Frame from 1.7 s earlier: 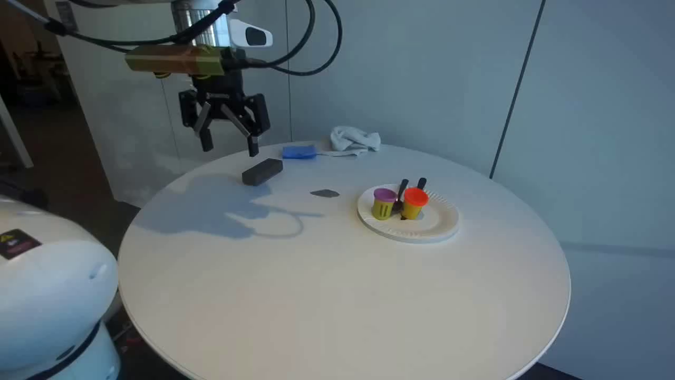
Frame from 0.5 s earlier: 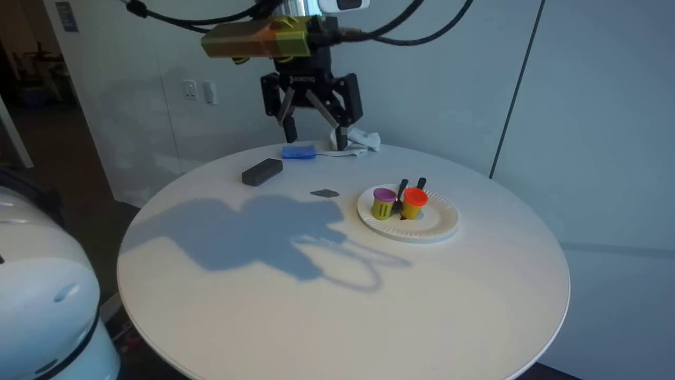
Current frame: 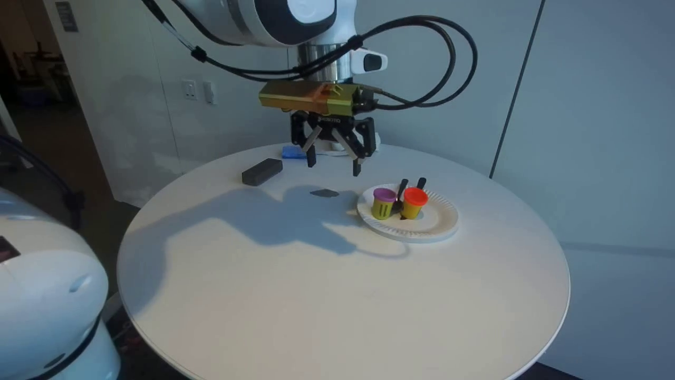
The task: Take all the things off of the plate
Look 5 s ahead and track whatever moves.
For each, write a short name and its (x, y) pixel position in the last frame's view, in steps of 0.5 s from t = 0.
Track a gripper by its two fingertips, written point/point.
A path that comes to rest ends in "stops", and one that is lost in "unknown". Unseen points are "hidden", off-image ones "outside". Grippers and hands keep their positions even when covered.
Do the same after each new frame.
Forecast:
gripper: (357, 173)/(315, 166) (381, 188)/(341, 183) (404, 181)/(364, 176) (403, 195)/(365, 187) (405, 199)/(368, 191) (415, 195)/(376, 189) (384, 193)/(347, 183) (380, 189)/(352, 177) (386, 197)/(366, 186) (391, 199)/(371, 187) (393, 208)/(375, 194)

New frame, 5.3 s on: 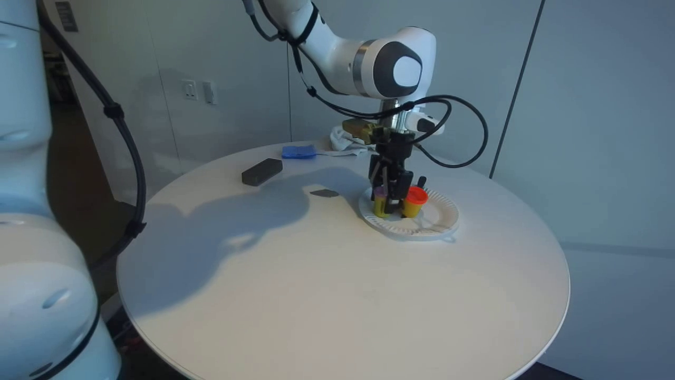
yellow tub with purple lid: (385, 203) (384, 200) (377, 154) (324, 121) (286, 149) (280, 176) (278, 191) stops
gripper: (389, 213)/(376, 202) (387, 212)/(379, 205) (386, 167)/(374, 161) (337, 130)/(322, 127) (300, 156)/(283, 155) (290, 184)/(272, 183) (287, 203)/(269, 201) (292, 200)/(264, 198) (315, 172)/(276, 173) (350, 132)/(307, 135) (391, 166)/(352, 166)

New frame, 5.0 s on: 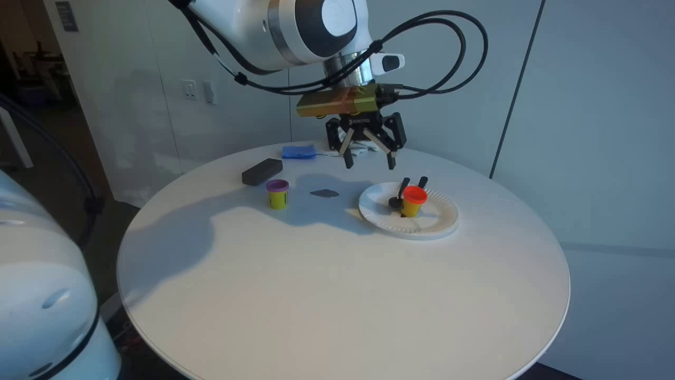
yellow tub with orange lid: (413, 202) (413, 202) (413, 202) (413, 201) (407, 198) (402, 197) (401, 197) (394, 198) stops
gripper: (391, 166)/(352, 166) (434, 183)/(394, 187) (429, 186)/(390, 185) (427, 195)/(389, 191) (422, 194)/(397, 190) (424, 191)/(388, 186) (415, 192)/(381, 186) (405, 199)/(387, 195) (405, 200)/(383, 195) (411, 208)/(375, 198) (400, 213)/(382, 208)

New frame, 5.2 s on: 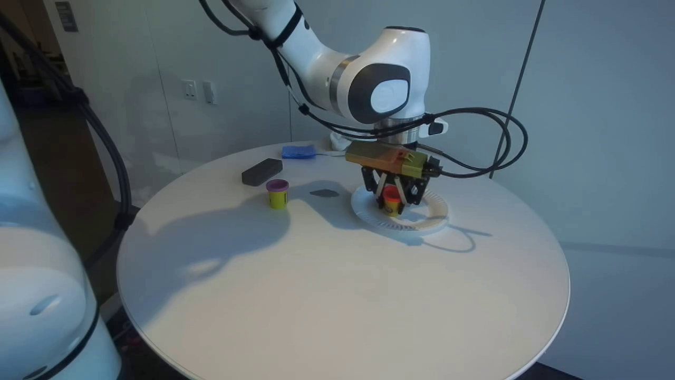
yellow tub with orange lid: (392, 201) (389, 159) (345, 153) (302, 150) (306, 170) (310, 172) (310, 178) stops
gripper: (401, 213)/(383, 208) (403, 174)/(383, 172) (337, 127)/(318, 128) (312, 160)/(294, 161) (315, 178)/(298, 179) (319, 178)/(302, 179) (327, 180)/(303, 182) (342, 149)/(309, 158) (373, 123)/(336, 138) (377, 169)/(340, 169) (402, 181)/(364, 177)

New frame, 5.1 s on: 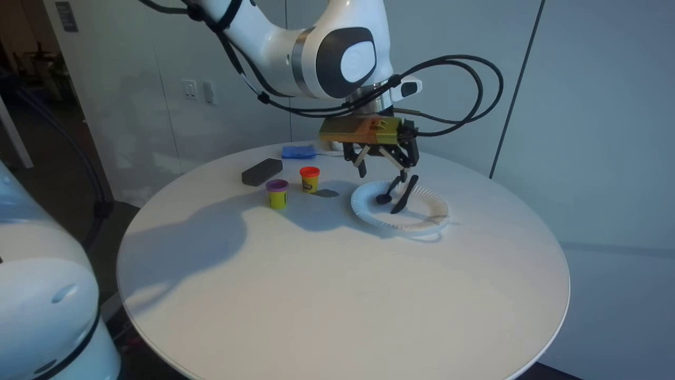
gripper: (403, 179)/(365, 176) (411, 164)/(372, 162) (423, 161)/(381, 156) (431, 163)/(388, 158) (420, 175)/(382, 171) (431, 188)/(395, 185) (427, 194)/(393, 186) (421, 190)/(388, 180) (415, 192)/(382, 181) stops

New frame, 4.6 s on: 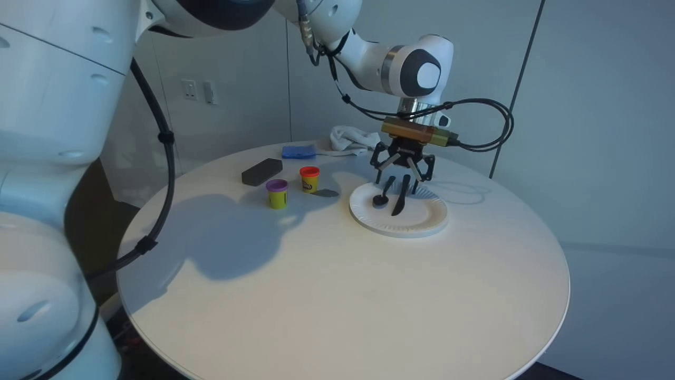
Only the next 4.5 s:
white paper plate: (399, 207) (401, 196) (402, 191) (400, 198) (398, 200) stops
black plastic spoon: (384, 193) (392, 188) (399, 185) (401, 182) (392, 164) (383, 146) (371, 133) (352, 132) (334, 132) (328, 130)
black plastic knife: (402, 195) (403, 189) (403, 186) (400, 184) (391, 166) (382, 147) (370, 134) (351, 134) (333, 134) (325, 131)
gripper: (412, 194)/(379, 185) (413, 193)/(385, 186) (405, 191)/(396, 189) (408, 187)/(403, 187) (418, 167)/(413, 167) (401, 141)/(396, 142) (371, 135)/(367, 137) (348, 133)/(345, 135) (334, 138)/(332, 139) (326, 133)/(324, 135)

